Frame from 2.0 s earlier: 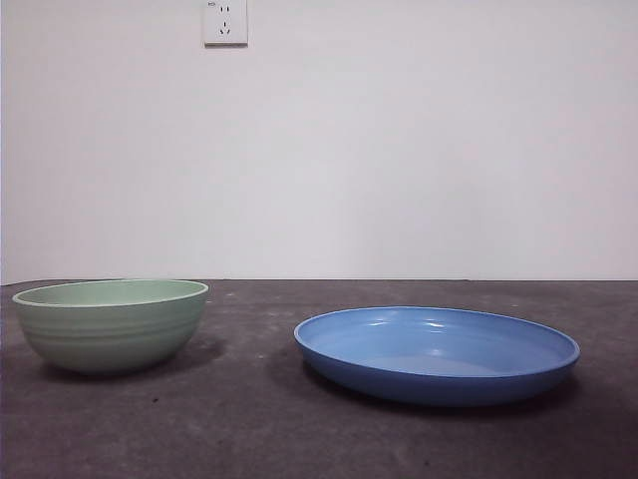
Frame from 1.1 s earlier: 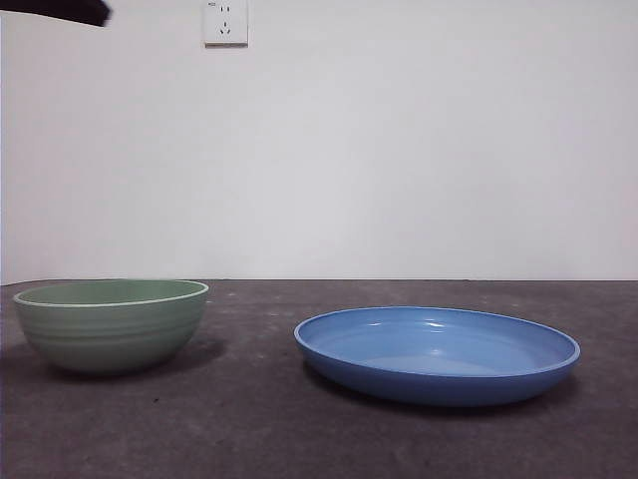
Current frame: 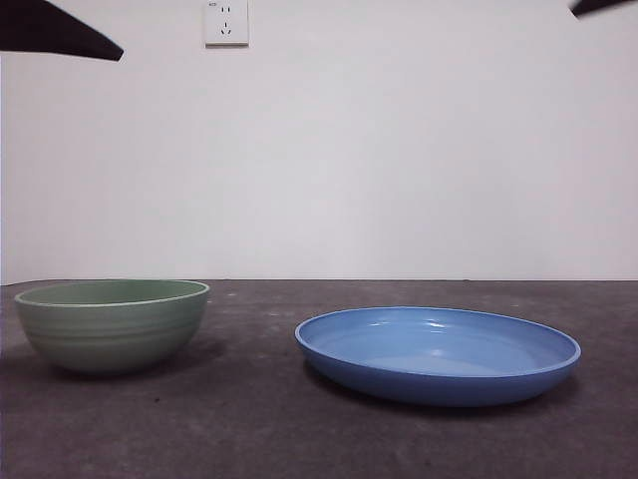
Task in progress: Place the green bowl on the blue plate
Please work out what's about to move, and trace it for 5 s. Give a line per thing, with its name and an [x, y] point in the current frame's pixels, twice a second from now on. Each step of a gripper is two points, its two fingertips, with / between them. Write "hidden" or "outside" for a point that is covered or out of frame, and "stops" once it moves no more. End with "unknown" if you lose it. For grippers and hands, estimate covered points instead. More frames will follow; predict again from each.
green bowl: [111, 325] [111, 325] [111, 325] [111, 325] [111, 325] [111, 325] [111, 325] [112, 319] [181, 245] [329, 229] [431, 303]
left gripper: [123, 51]/[119, 59] [120, 59]/[114, 67] [87, 129]/[19, 144] [76, 241]/[0, 261] [89, 286]/[4, 307] [76, 314]/[14, 328] [59, 315]/[29, 322] [46, 312]/[37, 315] [115, 231]/[105, 233] [261, 220]/[252, 223] [357, 288]/[346, 292]
right gripper: [571, 9]/[576, 16] [588, 26]/[593, 34] [588, 27]/[593, 35] [588, 27]/[593, 35] [588, 27]/[593, 35] [588, 28]/[593, 36] [588, 28]/[593, 36] [588, 28]/[593, 36] [591, 27]/[596, 35] outside outside

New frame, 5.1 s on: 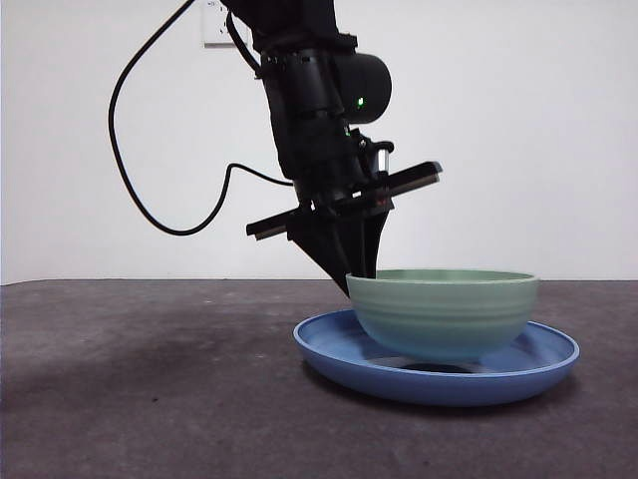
left gripper: [368, 298]/[357, 302] [373, 276]/[329, 286] [388, 199]/[297, 223] [368, 39]/[275, 86] outside outside outside outside outside outside outside
right gripper: outside outside outside outside outside outside outside [581, 99]/[619, 114] [559, 237]/[628, 268] [541, 318]/[594, 343] [527, 338]/[566, 353]

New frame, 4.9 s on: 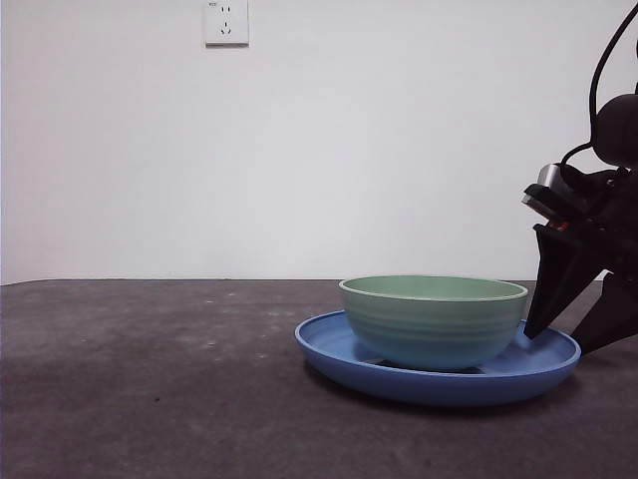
green bowl: [434, 322] [429, 319] [357, 269] [264, 298] [272, 327] stops
blue plate: [437, 355] [433, 354] [357, 302] [259, 337] [268, 364] stops
right gripper: [528, 335]/[572, 354] [525, 346]/[552, 350] [450, 298]/[471, 296] [368, 323]/[389, 324] [371, 321]/[413, 341] [437, 190]/[481, 222] [578, 41]/[583, 46] outside outside outside outside

